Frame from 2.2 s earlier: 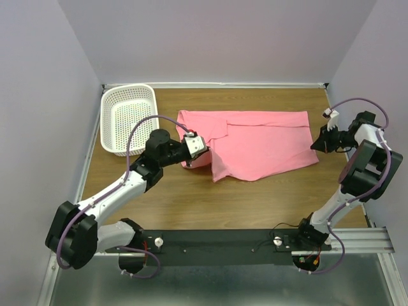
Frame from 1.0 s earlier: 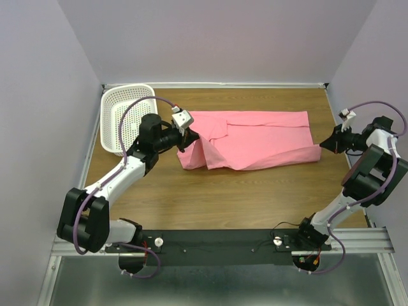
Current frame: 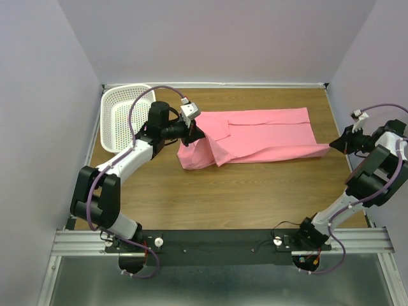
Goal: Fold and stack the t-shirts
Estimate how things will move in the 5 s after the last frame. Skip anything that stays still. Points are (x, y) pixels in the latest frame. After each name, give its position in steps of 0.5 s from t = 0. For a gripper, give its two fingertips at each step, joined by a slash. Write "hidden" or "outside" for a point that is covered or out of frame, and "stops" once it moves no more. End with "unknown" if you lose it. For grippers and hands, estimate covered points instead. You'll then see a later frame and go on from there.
robot's left gripper: (206, 135)/(206, 135) (208, 129)/(208, 129) (208, 120)/(208, 120) (205, 128)/(205, 128) (200, 124)/(200, 124) (199, 124)/(199, 124) (198, 132)/(198, 132) (196, 132)/(196, 132) (194, 131)/(194, 131) (195, 130)/(195, 130) (196, 125)/(196, 125)
robot's right gripper: (330, 144)/(330, 144) (337, 141)/(337, 141) (338, 142)/(338, 142) (337, 143)/(337, 143) (329, 137)/(329, 137) (325, 131)/(325, 131) (320, 130)/(320, 130) (318, 128)/(318, 128) (318, 128)/(318, 128) (316, 128)/(320, 127) (315, 127)/(324, 124)

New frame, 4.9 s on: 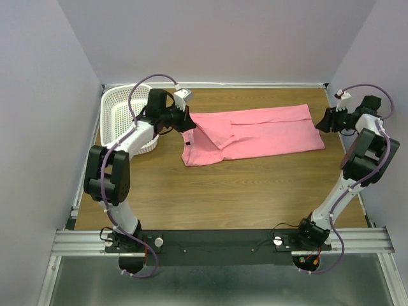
robot's left gripper: (196, 125)/(196, 125) (196, 120)/(196, 120) (199, 113)/(199, 113) (205, 111)/(205, 111) (207, 111)/(207, 111) (210, 109)/(210, 109) (212, 105)/(213, 105) (178, 83)/(191, 86) (139, 122)/(158, 125) (139, 129)/(158, 132) (139, 129)/(157, 132)
robot's right gripper: (316, 126)/(324, 124) (307, 135)/(316, 133) (304, 138)/(312, 135) (289, 138)/(297, 133) (268, 136)/(275, 128) (253, 142)/(258, 131) (243, 146)/(248, 135) (228, 140)/(234, 129) (217, 142)/(222, 132) (221, 136)/(222, 134) (221, 130)/(221, 130)

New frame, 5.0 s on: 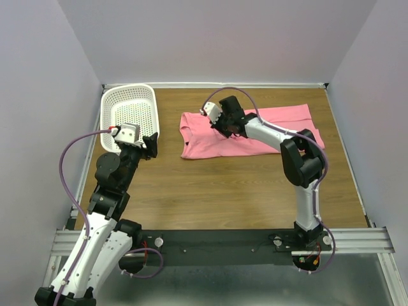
robot's left gripper: (139, 129)/(157, 132) (139, 129)/(157, 132) (139, 129)/(158, 132) (140, 129)/(158, 132) (140, 129)/(158, 132) (158, 137)/(170, 138) (186, 171)/(195, 164) (189, 158)/(192, 154) (180, 153)/(189, 146) (164, 140)/(176, 134) (156, 149)/(170, 145)
robot's right gripper: (221, 130)/(221, 130) (220, 134)/(223, 127) (218, 142)/(221, 135) (220, 137)/(220, 135) (225, 126)/(225, 126) (236, 119)/(250, 106) (234, 161)/(235, 150) (237, 161)/(238, 149) (242, 170)/(242, 156) (242, 164)/(242, 153) (236, 155)/(236, 155)

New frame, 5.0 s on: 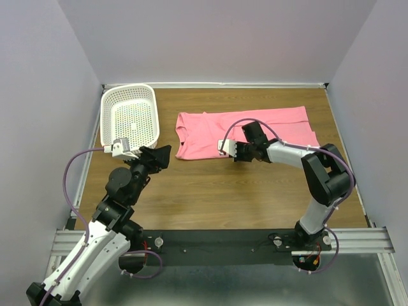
pink t-shirt: (247, 133) (241, 151) (237, 161) (237, 161) (237, 160) (244, 141) (246, 137) (247, 137) (247, 137) (247, 138) (244, 148)
robot's left gripper: (156, 149)/(170, 145) (159, 153)/(172, 149) (159, 156)/(172, 153) (160, 159)/(172, 156) (161, 159)/(173, 156) (163, 160)/(175, 156) (186, 168)/(196, 166) (244, 182)/(254, 176) (260, 177)/(265, 173) (257, 173)/(257, 173) (229, 204)/(229, 204)
robot's right gripper: (236, 155)/(236, 155) (222, 194)/(220, 186) (214, 138)/(220, 127) (200, 135)/(206, 130) (202, 138)/(203, 138) (221, 109)/(221, 109) (252, 104)/(264, 104) (276, 128)/(291, 120) (290, 128)/(306, 122) (291, 130)/(308, 124) (290, 135)/(305, 127)

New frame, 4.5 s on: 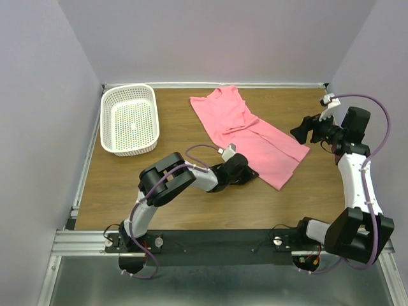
pink t-shirt: (247, 137) (244, 147) (242, 157) (240, 163) (240, 163) (240, 163) (240, 163) (240, 163) (240, 162) (236, 157) (231, 152)
robot's left gripper: (257, 173)/(257, 173) (229, 204)/(229, 204) (214, 192)/(227, 193) (191, 132)/(202, 128) (190, 118)/(198, 115) (187, 106)/(187, 106) (184, 110)/(189, 106) (189, 112)/(193, 110) (196, 106)/(196, 106) (184, 96)/(189, 92) (183, 78)/(202, 93)
robot's right gripper: (291, 130)/(308, 124) (290, 135)/(305, 127) (277, 152)/(287, 140) (257, 132)/(266, 128) (256, 129)/(266, 126) (263, 127)/(273, 125) (263, 127)/(273, 125) (263, 128)/(273, 125) (263, 128)/(273, 125) (264, 130)/(273, 125) (269, 190)/(264, 170)

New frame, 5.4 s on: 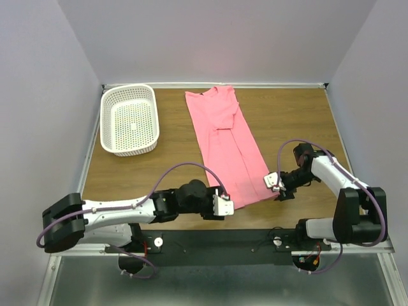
pink t-shirt: (230, 150) (230, 150) (230, 150) (230, 150) (229, 148) (227, 140) (224, 131) (222, 128) stops
robot's left gripper: (224, 194)/(225, 211) (232, 197)/(232, 212) (236, 201)/(236, 209) (234, 204)/(234, 206) (232, 206)/(232, 206) (231, 191)/(231, 191) (219, 143)/(219, 143) (214, 132)/(214, 132) (211, 132)/(211, 133) (195, 97)/(206, 112) (222, 166)/(220, 183)
robot's right gripper: (275, 200)/(269, 186) (274, 197)/(269, 186) (274, 196)/(270, 184) (275, 200)/(270, 187) (271, 194)/(271, 192) (269, 175)/(269, 175) (248, 132)/(248, 132) (246, 123)/(246, 123) (244, 118)/(244, 118) (244, 120)/(250, 110) (255, 159)/(252, 144)

